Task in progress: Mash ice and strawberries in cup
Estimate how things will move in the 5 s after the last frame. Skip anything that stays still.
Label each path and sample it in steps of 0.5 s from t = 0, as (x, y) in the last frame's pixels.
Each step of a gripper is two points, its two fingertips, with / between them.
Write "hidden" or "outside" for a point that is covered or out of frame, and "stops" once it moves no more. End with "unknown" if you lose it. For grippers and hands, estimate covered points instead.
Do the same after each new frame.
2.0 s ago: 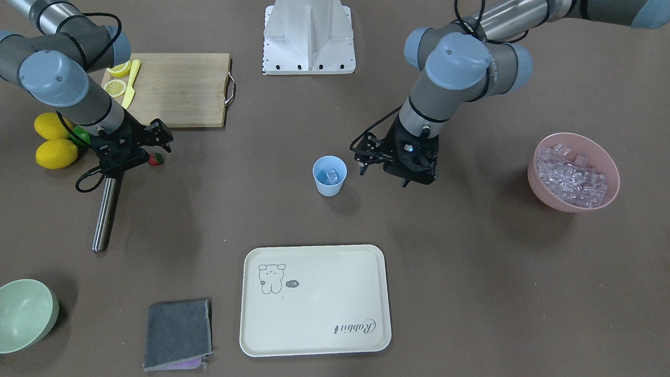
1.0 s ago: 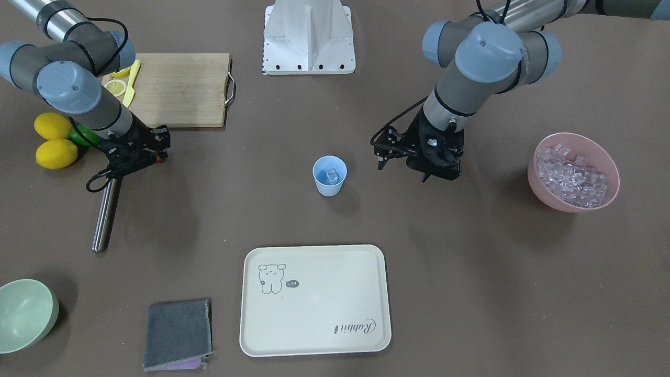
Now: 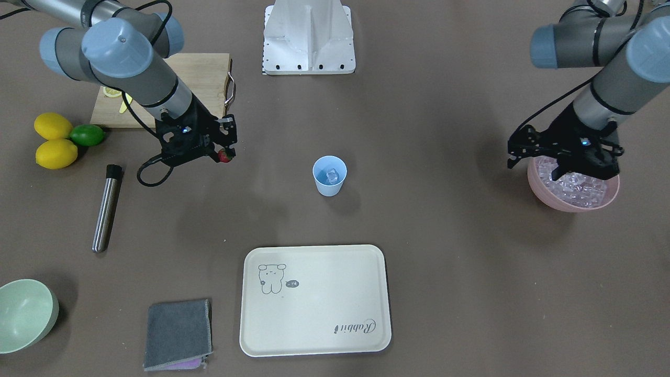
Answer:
red strawberry: (224, 156) (257, 157) (291, 158) (318, 159) (328, 163) (331, 178) stops
robot's left gripper: (549, 176)/(509, 164) (612, 163)/(571, 153) (629, 158)/(588, 148) (629, 162)/(588, 152) (629, 162)/(588, 152) (633, 159)/(592, 150) (657, 152)/(615, 145) outside/(651, 140) outside/(663, 138) stops
robot's right gripper: (234, 155)/(220, 160) (283, 163)/(268, 168) (312, 166)/(297, 170) (330, 157)/(315, 161) (340, 162)/(326, 165) (348, 162)/(312, 170) (267, 188)/(227, 193) (152, 210)/(111, 213) (111, 222)/(71, 222) (113, 224)/(79, 224) (117, 225)/(90, 226)

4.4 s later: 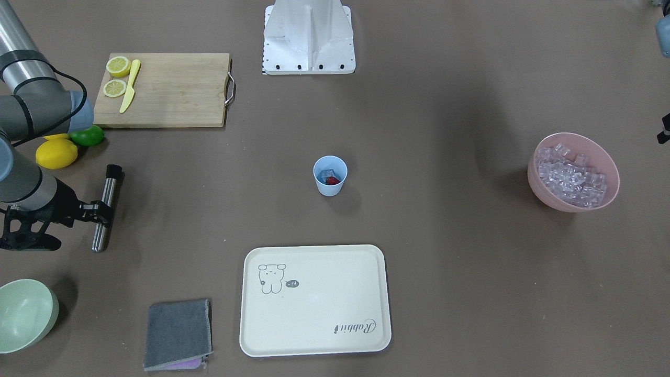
steel muddler with black tip: (107, 208) (111, 207) (115, 206) (136, 197) (200, 168) (264, 138) (300, 132) (310, 145) (320, 158) (326, 164) (329, 163)
robot's right gripper: (110, 224)/(76, 224) (117, 225)/(86, 226) (114, 226)/(102, 226) (140, 215)/(128, 218) (214, 166)/(201, 174) (296, 128)/(284, 138) (308, 131)/(296, 140) (327, 154)/(314, 162) (332, 162)/(320, 170) (333, 170)/(321, 177) (334, 172)/(322, 179)

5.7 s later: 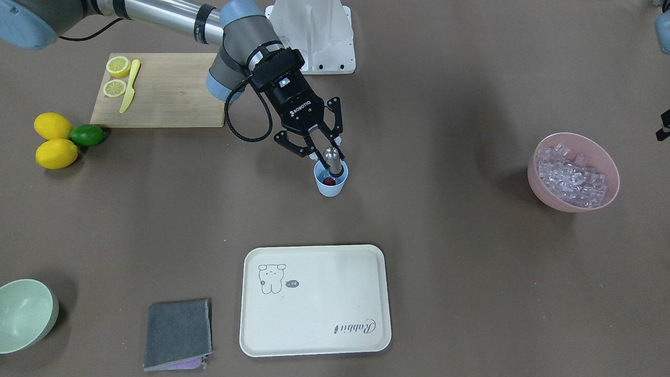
steel muddler with black tip: (333, 162) (333, 165) (332, 167) (307, 177) (213, 210) (141, 227) (107, 217) (86, 209) (80, 204) stops
robot's left gripper: outside/(663, 135) outside/(663, 136) outside/(663, 136) outside/(663, 137) outside/(666, 138) outside outside outside stops
robot's right gripper: (344, 165)/(331, 173) (341, 170)/(329, 177) (340, 172)/(329, 179) (334, 176)/(320, 184) (231, 209)/(215, 215) (142, 233)/(127, 236) (102, 238)/(89, 238) (90, 223)/(78, 223) (82, 217)/(70, 217) (87, 216)/(55, 216) (41, 218)/outside

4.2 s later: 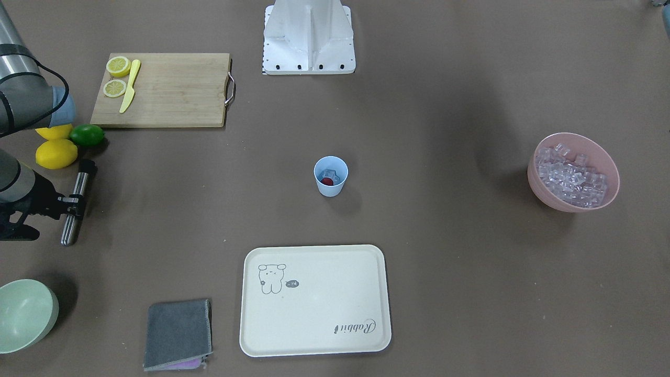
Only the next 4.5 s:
robot's right gripper: (83, 216)/(66, 216) (77, 218)/(36, 217) outside outside outside outside outside outside outside outside

